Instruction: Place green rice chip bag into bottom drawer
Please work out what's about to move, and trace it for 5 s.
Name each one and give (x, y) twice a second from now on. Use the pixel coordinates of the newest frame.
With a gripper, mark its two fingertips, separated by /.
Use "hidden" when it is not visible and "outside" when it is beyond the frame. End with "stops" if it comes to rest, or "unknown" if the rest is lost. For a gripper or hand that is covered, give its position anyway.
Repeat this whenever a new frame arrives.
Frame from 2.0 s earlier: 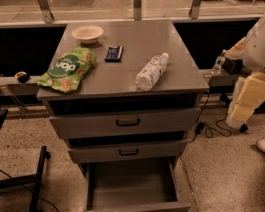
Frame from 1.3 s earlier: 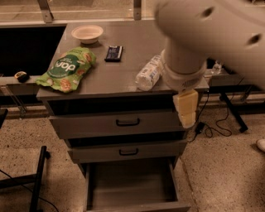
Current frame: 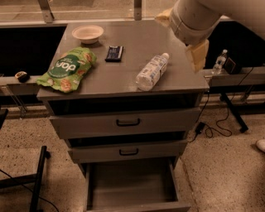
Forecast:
robot gripper with yellow fingers: (155, 19)/(197, 72) (136, 15)/(182, 65) (118, 11)/(167, 59) (94, 15)/(147, 58) (58, 36)/(118, 69) (46, 50)/(106, 78) (40, 52)/(95, 79) (45, 49)/(96, 75) (49, 46)/(98, 70) (56, 50)/(102, 71) (61, 55)/(104, 73)

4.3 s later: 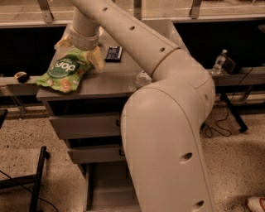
green rice chip bag: (68, 70) (68, 70) (67, 69) (66, 68) (60, 61) (52, 53) (54, 51) (57, 54) (36, 78) (33, 98) (23, 124)
robot gripper with yellow fingers: (55, 48)/(101, 71) (60, 53)/(103, 72) (64, 54)/(97, 70) (68, 53)/(88, 66) (66, 44)/(83, 58) (61, 32)/(80, 48) (66, 27)/(85, 46) (73, 27)/(90, 49) (59, 47)/(77, 74) (59, 66)/(74, 92) (44, 96)/(57, 121)

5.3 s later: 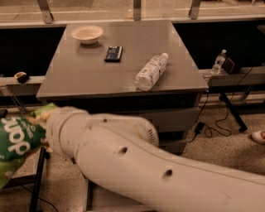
green rice chip bag: (14, 143) (19, 145) (44, 149) (80, 153) (92, 155) (104, 155) (118, 164) (126, 170) (130, 169) (133, 170) (131, 176)
robot gripper with yellow fingers: (30, 120)/(41, 143) (37, 125)/(45, 147) (62, 133)/(67, 154) (95, 141)/(98, 162) (106, 144)/(108, 165) (117, 149)/(117, 169) (132, 161)/(129, 177) (140, 169)/(134, 185) (143, 170)/(137, 183) (145, 171)/(139, 183) (141, 174)/(137, 187)

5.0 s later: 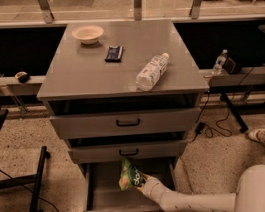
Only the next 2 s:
green rice chip bag: (131, 176) (130, 175) (130, 175) (120, 185) (121, 180)
robot gripper with yellow fingers: (141, 174)/(137, 187) (142, 172)/(136, 187) (142, 170)/(134, 186) (149, 163)/(131, 192) (152, 157)/(133, 190)

